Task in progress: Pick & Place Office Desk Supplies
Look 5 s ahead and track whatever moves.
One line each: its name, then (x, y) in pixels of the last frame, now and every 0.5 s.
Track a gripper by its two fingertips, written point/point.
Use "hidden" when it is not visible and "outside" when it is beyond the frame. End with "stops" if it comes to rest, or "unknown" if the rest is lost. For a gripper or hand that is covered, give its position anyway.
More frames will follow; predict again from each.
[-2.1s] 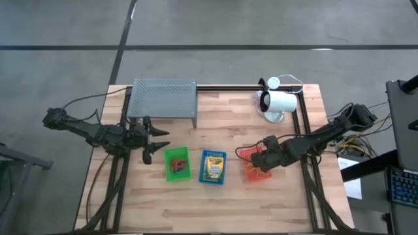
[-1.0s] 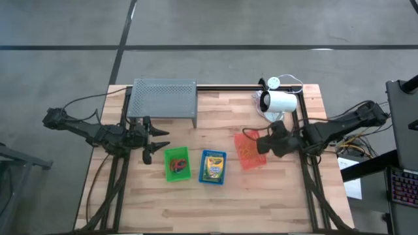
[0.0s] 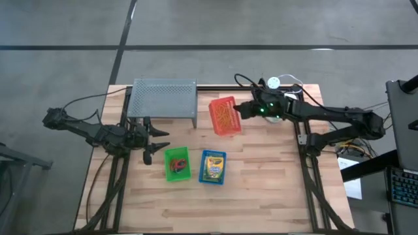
red basket of rubber bands: (225, 116) (211, 109) (198, 101) (185, 93) (182, 91) (183, 89) (182, 93) stops
robot's right gripper: (234, 107)/(234, 107) (222, 100)/(222, 100) (204, 92)/(204, 92) (196, 85)/(196, 85) (193, 84)/(193, 84) (194, 82)/(194, 82) (192, 86)/(193, 87) (192, 86)/(192, 87) (192, 88)/(193, 88) (189, 87)/(193, 88) (190, 83)/(193, 84)

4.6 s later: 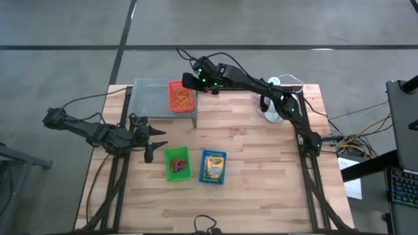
robot's left gripper: (166, 133)/(168, 142) (166, 131)/(168, 140) (160, 128)/(161, 137) (155, 128)/(156, 137) (150, 125)/(151, 134) (148, 131)/(148, 140) stops
robot's right gripper: (189, 87)/(193, 88) (190, 81)/(194, 81) (198, 83)/(201, 81) (213, 99)/(215, 97) (228, 121)/(230, 120) (229, 140)/(230, 138) (228, 139)/(229, 137) (227, 138)/(227, 135) (225, 144)/(225, 142) (220, 151)/(220, 148) (217, 154)/(217, 149)

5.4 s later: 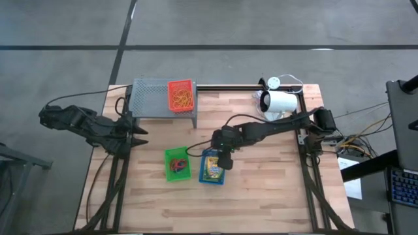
robot's right gripper: (217, 155)/(218, 149) (217, 154)/(218, 148) (216, 155)/(217, 150) (215, 158)/(216, 152) (214, 178)/(214, 172) (214, 185)/(214, 179) (214, 190)/(214, 184) (216, 191)/(216, 185) (217, 189)/(217, 185) (217, 186)/(217, 186) (216, 184)/(216, 184)

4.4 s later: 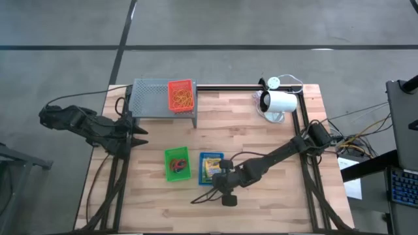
blue basket with crayon box: (212, 169) (211, 168) (210, 166) (211, 162) (212, 157) (212, 154) (211, 152) (209, 149) (205, 144) (193, 142) (180, 141)
robot's right gripper: (217, 187)/(217, 186) (216, 185)/(216, 184) (216, 181)/(216, 180) (217, 176)/(217, 176) (217, 173)/(217, 173) (217, 170)/(217, 170) (218, 167)/(218, 167) (217, 165)/(217, 165) (211, 159)/(211, 159) (202, 152)/(202, 152) (193, 153)/(193, 153)

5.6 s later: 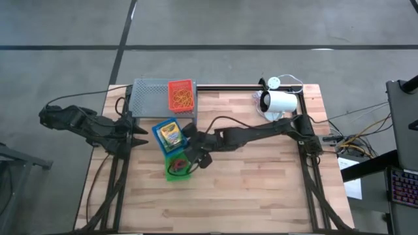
blue basket with crayon box: (170, 137) (165, 131) (167, 130) (170, 130) (178, 131) (192, 129) (205, 125) (216, 118) (214, 104) (213, 91) (207, 89)
robot's right gripper: (183, 147)/(183, 147) (178, 142)/(178, 142) (179, 139)/(179, 139) (182, 140)/(182, 140) (185, 140)/(185, 140) (201, 139)/(201, 139) (212, 136)/(212, 136) (220, 133)/(220, 133) (221, 118)/(221, 118) (220, 103)/(220, 103) (214, 101)/(214, 101)

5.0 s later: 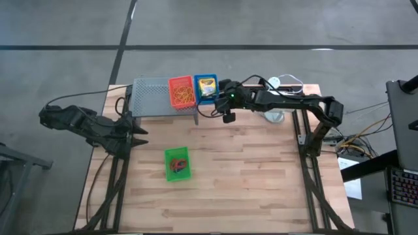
red basket of rubber bands: (182, 93) (173, 94) (162, 95) (154, 97) (149, 97) stops
blue basket with crayon box: (207, 89) (196, 89) (185, 90) (177, 92) (172, 94) stops
robot's right gripper: (214, 101)/(214, 101) (204, 99)/(204, 99) (195, 103)/(195, 103) (185, 104)/(185, 104) (181, 104)/(181, 104) (180, 105)/(180, 105) (180, 106)/(179, 105) (179, 106)/(178, 103) (179, 105)/(179, 100) (180, 106)/(179, 100) (181, 112)/(180, 106)

